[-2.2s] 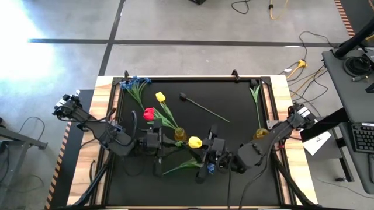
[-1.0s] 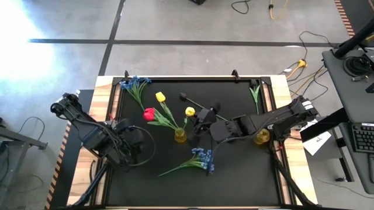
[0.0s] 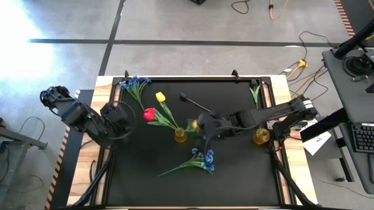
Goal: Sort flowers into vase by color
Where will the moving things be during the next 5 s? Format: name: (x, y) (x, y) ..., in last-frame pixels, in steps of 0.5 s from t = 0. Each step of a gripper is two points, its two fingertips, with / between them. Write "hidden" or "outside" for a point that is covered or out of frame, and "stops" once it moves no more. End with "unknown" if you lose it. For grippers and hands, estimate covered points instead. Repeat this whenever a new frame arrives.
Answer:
blue flower bunch: (196, 162) (196, 162) (196, 162) (196, 162) (196, 162) (195, 157) (193, 151) (183, 144) (179, 142) (186, 133) (197, 123)
left gripper: (127, 127)/(128, 119) (129, 129)/(130, 122) (143, 152)/(145, 144) (160, 170)/(161, 159) (178, 175)/(180, 160) (181, 166)/(181, 157) (178, 156)/(178, 154) (176, 151)/(176, 149) (181, 143)/(181, 141) (184, 138)/(184, 136) (183, 134)/(183, 130)
right gripper: (189, 132)/(190, 120) (208, 144)/(209, 131) (214, 157)/(215, 146) (219, 165)/(220, 154) (223, 169)/(225, 157) (224, 169)/(226, 156) (225, 168)/(226, 155) (195, 155)/(196, 138) (186, 149)/(191, 133) (187, 142)/(189, 133) (193, 134)/(194, 131)

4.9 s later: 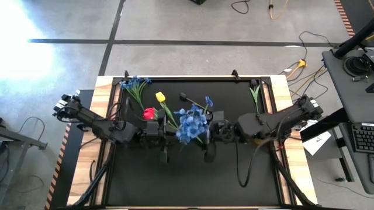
blue flower bunch: (192, 125) (220, 115) (244, 107) (251, 106) (257, 105) (251, 106) (246, 113) (246, 115) (250, 113) stops
amber glass vase: (261, 136) (261, 136) (261, 137) (261, 137) (260, 137) (247, 137) (242, 137) stops
red tulip: (158, 119) (158, 119) (158, 119) (158, 119) (158, 119) (158, 119) (158, 119) (159, 117) (165, 110) stops
yellow tulip: (166, 108) (166, 108) (166, 108) (166, 108) (166, 108) (166, 108) (166, 108) (166, 108) (175, 106) (183, 106) (183, 106)
left gripper: (186, 135)/(186, 132) (173, 130)/(173, 123) (163, 124)/(162, 114) (159, 115)/(157, 106) (155, 106)/(152, 97) (154, 106)/(152, 97) (145, 114)/(142, 105) (142, 119)/(138, 111) (144, 107)/(134, 106) (144, 99)/(131, 100) (146, 96)/(131, 100)
right gripper: (187, 136)/(187, 134) (219, 126)/(220, 123) (246, 117)/(248, 114) (251, 118)/(252, 115) (255, 118)/(257, 115) (250, 118)/(251, 115) (246, 122)/(247, 119) (245, 124)/(246, 119) (246, 118)/(250, 110) (240, 121)/(245, 112) (237, 127)/(242, 117)

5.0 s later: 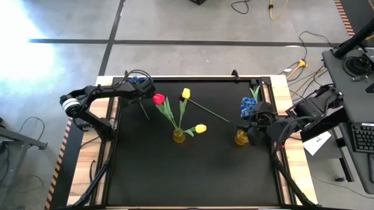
blue flower bunch: (136, 89) (137, 88) (140, 76) (130, 42) (148, 48) (185, 58) (202, 75) (199, 81) (237, 75) (269, 71) (286, 85)
left gripper: (146, 96)/(131, 100) (143, 97)/(136, 99) (144, 87)/(141, 88) (138, 58)/(136, 56) (152, 69)/(151, 66) (185, 80)/(184, 77) (198, 92)/(198, 89) (199, 97)/(199, 89) (176, 101)/(176, 94) (172, 99)/(173, 92) (176, 93)/(176, 87)
right gripper: (237, 127)/(242, 117) (235, 127)/(241, 119) (236, 125)/(242, 116) (223, 119)/(225, 107) (196, 109)/(201, 97) (188, 101)/(193, 89) (189, 97)/(195, 86) (202, 98)/(204, 94) (229, 90)/(231, 87) (259, 86)/(261, 83) (271, 98)/(273, 95)

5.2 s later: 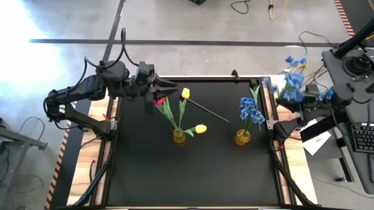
blue flower bunch: (293, 90) (309, 118) (298, 129) (271, 134) (262, 131) (254, 128) (250, 126) (247, 128) (246, 129) (245, 132) (245, 134)
left gripper: (178, 90)/(178, 85) (183, 88)/(183, 83) (186, 90)/(185, 86) (186, 93)/(185, 88) (185, 91)/(184, 87) (184, 90)/(183, 85) (176, 89)/(177, 83) (172, 89)/(173, 83) (163, 95)/(162, 90) stops
right gripper: (276, 102)/(278, 99) (283, 126)/(284, 122) (281, 136)/(281, 133) (269, 135)/(269, 131) (264, 133)/(264, 130) (259, 132)/(259, 129) (254, 130)/(254, 127) (253, 131)/(254, 123) (264, 131)/(264, 120) (256, 117)/(254, 106) (246, 99)/(245, 90)

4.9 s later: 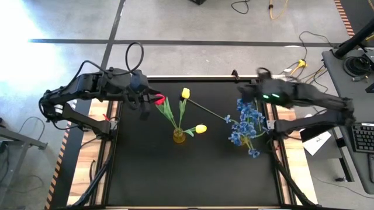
black tulip with green leaves: (255, 98) (255, 98) (255, 98) (255, 98) hidden hidden hidden hidden hidden (269, 86) (266, 95)
left gripper: (162, 97)/(162, 92) (162, 98)/(162, 92) (162, 98)/(162, 93) (162, 99)/(162, 94) (162, 100)/(161, 95) (162, 99)/(161, 94) (163, 96)/(162, 91) (162, 95)/(161, 89) (165, 93)/(165, 87) (173, 90)/(173, 83) (184, 82)/(184, 76)
right gripper: (245, 101)/(242, 91) (249, 90)/(261, 88) (249, 94)/(262, 92) (249, 101)/(262, 99) (251, 102)/(262, 101) (252, 103)/(260, 101) (254, 102)/(258, 101) (254, 101)/(257, 101) (259, 97)/(261, 96) (266, 91)/(267, 88) (263, 99)/(264, 96)

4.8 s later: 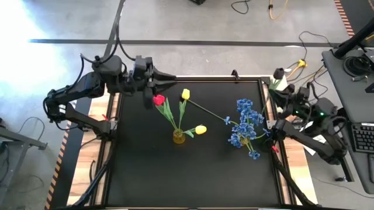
black tulip with green leaves: (273, 89) (258, 102) (265, 106) (257, 109) (254, 113) stops
left gripper: (178, 82)/(177, 77) (192, 81)/(192, 76) (204, 71)/(203, 66) (210, 76)/(209, 71) (203, 75)/(202, 70) (197, 73)/(195, 68) (188, 81)/(187, 75) (181, 84)/(180, 78) (171, 88)/(170, 82) (160, 92)/(159, 87) (152, 98)/(152, 93)
right gripper: (269, 93)/(271, 90) (255, 106)/(256, 103) (261, 110)/(262, 107) (253, 115)/(254, 112) (253, 119)/(255, 113) (267, 116)/(267, 106) (265, 98)/(267, 90) (258, 99)/(262, 92) (248, 94)/(254, 88) (236, 85)/(246, 82) (220, 86)/(232, 83)

